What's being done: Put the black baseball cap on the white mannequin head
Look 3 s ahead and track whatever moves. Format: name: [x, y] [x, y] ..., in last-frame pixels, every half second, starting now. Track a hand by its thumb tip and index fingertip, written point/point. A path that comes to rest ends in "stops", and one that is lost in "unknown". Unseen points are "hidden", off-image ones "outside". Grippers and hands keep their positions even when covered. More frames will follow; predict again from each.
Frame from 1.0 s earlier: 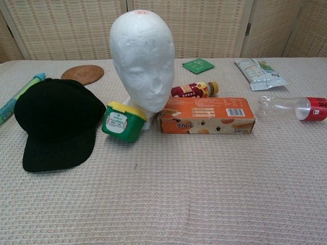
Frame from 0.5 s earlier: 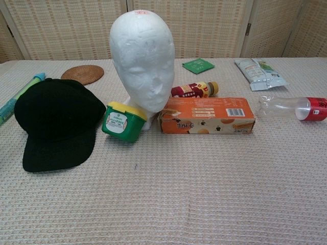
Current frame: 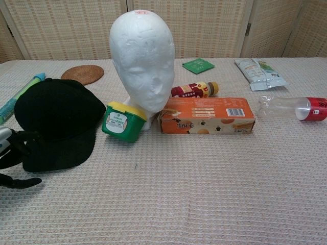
black baseball cap: [59, 124] [59, 124] [55, 116] [52, 73] [56, 11] [121, 13] [140, 34]
left robot hand: [41, 180]/[40, 137] [63, 174]/[65, 152] [44, 156]/[45, 145] [16, 93]/[16, 84] [11, 20]/[12, 7] [68, 17]/[71, 5] [81, 46]/[85, 33]

